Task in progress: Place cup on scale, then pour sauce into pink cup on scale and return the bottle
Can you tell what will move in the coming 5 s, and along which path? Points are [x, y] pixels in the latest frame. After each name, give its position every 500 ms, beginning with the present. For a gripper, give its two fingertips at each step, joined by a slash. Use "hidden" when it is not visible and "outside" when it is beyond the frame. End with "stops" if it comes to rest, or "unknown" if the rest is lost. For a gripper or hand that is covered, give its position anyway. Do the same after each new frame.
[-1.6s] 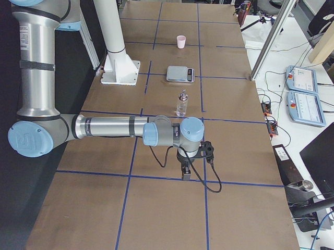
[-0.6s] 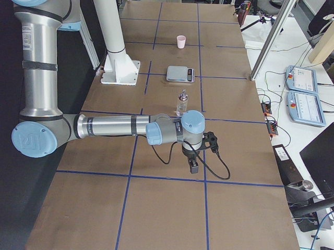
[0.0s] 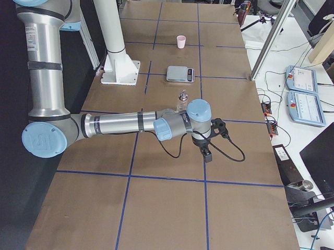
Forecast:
pink cup: [181, 42] [181, 42] [181, 42] [181, 42] [181, 42] [181, 42] [181, 42] [181, 42] [186, 44] [189, 49] [187, 58]
robot's left gripper: outside outside outside [201, 6]/[196, 9] [190, 26]/[188, 29] [187, 30]/[186, 33] [185, 34]/[184, 37] [184, 36]/[184, 37] [187, 37]/[187, 37] [193, 41]/[193, 41] [190, 50]/[190, 50]
robot's right gripper: [199, 144]/[206, 160] [200, 143]/[208, 158] [205, 134]/[211, 150] [204, 131]/[211, 147] stops

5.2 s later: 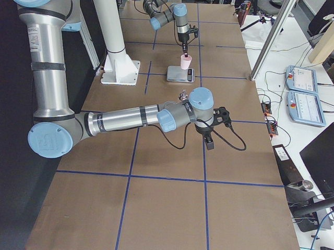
pink cup: [186, 62] [182, 65] [180, 67] stops
robot's left gripper: [188, 56]/[188, 56] [184, 60]/[184, 60] [184, 59]/[183, 61] [184, 49]/[182, 55] [201, 26]/[197, 33] outside/[206, 3] outside outside outside stops
robot's right gripper: [203, 131]/[209, 147] [203, 130]/[209, 146] [203, 130]/[209, 146] [204, 125]/[209, 141] [199, 100]/[201, 115] [186, 82]/[186, 95] [174, 76]/[173, 88] [170, 85]/[170, 95] [172, 97]/[173, 107] [174, 100]/[175, 110] [177, 100]/[178, 110]

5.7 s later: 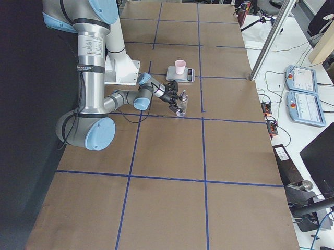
clear glass sauce bottle: [182, 105] [183, 103] [184, 101] [185, 98] [189, 92] [193, 85] [193, 77] [194, 71] [194, 70] stops
robot's right gripper: [181, 102]/[182, 112] [183, 102]/[183, 112] [185, 103]/[185, 110] [187, 98]/[188, 105] [192, 92]/[194, 98] [195, 85]/[198, 90] [197, 79]/[202, 80] [194, 75]/[198, 73] [195, 76]/[198, 70] [196, 74]/[199, 66] [197, 72]/[200, 64]

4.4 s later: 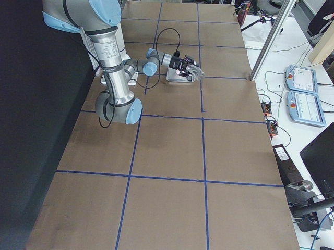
robot's right gripper: [196, 75]/[199, 67] [197, 73]/[200, 64] [196, 71]/[199, 62] [196, 71]/[198, 61] [196, 71]/[198, 62] [195, 71]/[198, 62] [195, 71]/[198, 61] [195, 71]/[198, 62] [195, 70]/[198, 61] [194, 70]/[197, 63] [191, 69]/[194, 68]

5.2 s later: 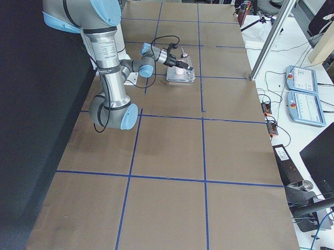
clear glass sauce bottle: [188, 66] [186, 77] [184, 88] [183, 98] [183, 102] [183, 103] stops
robot's right gripper: [189, 69]/[192, 70] [187, 74]/[189, 79] [186, 90]/[188, 97] [185, 97]/[186, 105] [185, 101]/[186, 108] [185, 102]/[186, 109] [185, 103]/[186, 110] [184, 101]/[185, 111] [183, 101]/[185, 111] [180, 101]/[181, 112] [173, 105]/[175, 117]

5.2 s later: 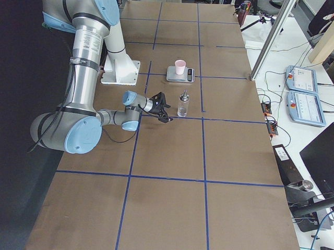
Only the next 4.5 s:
robot's right gripper: [170, 108]/[173, 119] [180, 116]/[184, 128] [200, 128]/[206, 142] [209, 135]/[213, 151] [193, 151]/[193, 169] [185, 153]/[183, 171] [185, 156]/[184, 174] [186, 165]/[186, 183] [187, 162]/[189, 180] [186, 159]/[187, 177]

